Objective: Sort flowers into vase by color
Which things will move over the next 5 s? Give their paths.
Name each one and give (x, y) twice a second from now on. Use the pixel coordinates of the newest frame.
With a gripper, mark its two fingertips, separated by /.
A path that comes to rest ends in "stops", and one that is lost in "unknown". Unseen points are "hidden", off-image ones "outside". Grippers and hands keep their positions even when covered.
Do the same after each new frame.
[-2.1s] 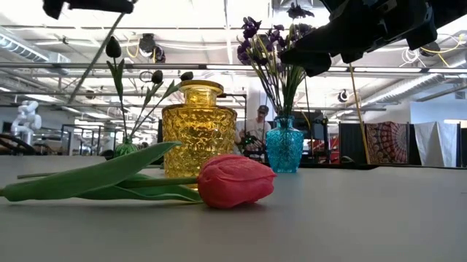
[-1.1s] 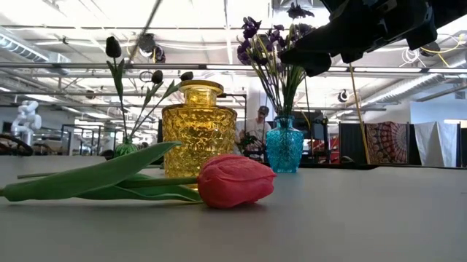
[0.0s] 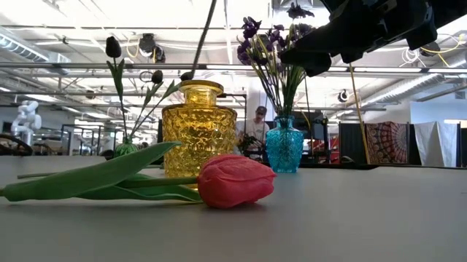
long-stemmed tulip with green leaves: (207, 25) (220, 28) (227, 32) (227, 40) (227, 47) (225, 54) stops
robot's left gripper: outside outside outside outside (238, 33)/(240, 25) (212, 22)/(213, 12) (188, 68)/(193, 63) (177, 94)/(183, 92) (168, 142)/(174, 142) (159, 167)/(166, 168) (160, 167)/(167, 167)

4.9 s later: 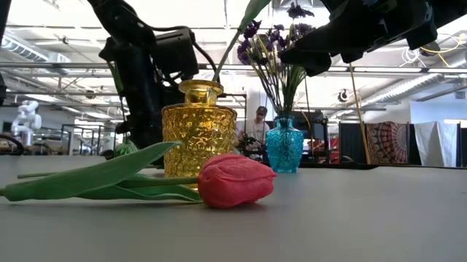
red tulip: (133, 172) (135, 172) (137, 168) (144, 147) (150, 89) (131, 37) (99, 13) (110, 14) (151, 23) (171, 31) (162, 40)
robot's left gripper: (160, 167)/(167, 167) (161, 167)/(165, 167) (164, 166)/(164, 166) (163, 147)/(163, 147) (162, 88)/(162, 88) (145, 33)/(145, 33) outside outside outside outside outside

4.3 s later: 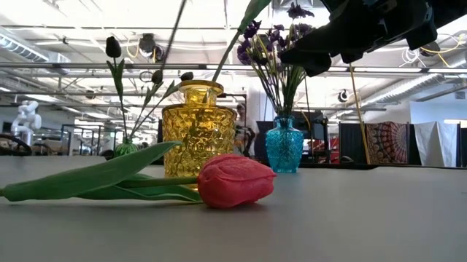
red tulip: (175, 28) (166, 37) (157, 46) (147, 55) (133, 45) (146, 29) (169, 20) (183, 24) (193, 29) (204, 34) (212, 39)

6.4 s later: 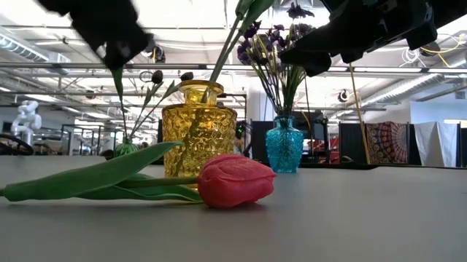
red tulip: (137, 182) (137, 182) (132, 187) (124, 190) (134, 190) (139, 188) (150, 133) (138, 35) (79, 36) (55, 27) (42, 19)
robot's left gripper: (147, 30)/(134, 7) (109, 150)/(94, 140) (73, 195)/(53, 187) (53, 196)/(29, 187) (69, 202)/(48, 198) (64, 211)/(50, 210) (64, 189)/(62, 188) (157, 17)/(155, 15) outside outside outside

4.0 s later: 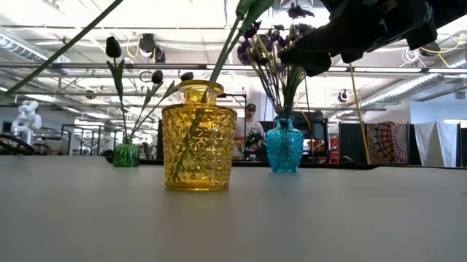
red tulip: (79, 36) (55, 27) (42, 19) (71, 27) (76, 41) (68, 44) (69, 45) (77, 43) (85, 41) (100, 38) (117, 36)
robot's left gripper: outside outside outside (104, 11)/(104, 11) (105, 18)/(104, 17) outside outside outside outside outside outside

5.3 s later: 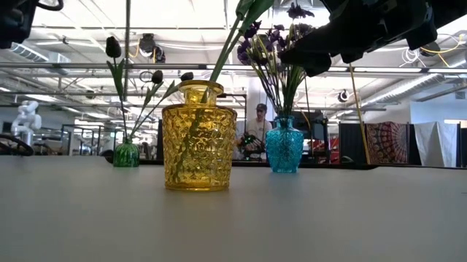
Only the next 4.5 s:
red tulip: (127, 35) (156, 28) (170, 21) (202, 20) (199, 25) (201, 28) (205, 30) (207, 31) (206, 33) (205, 36)

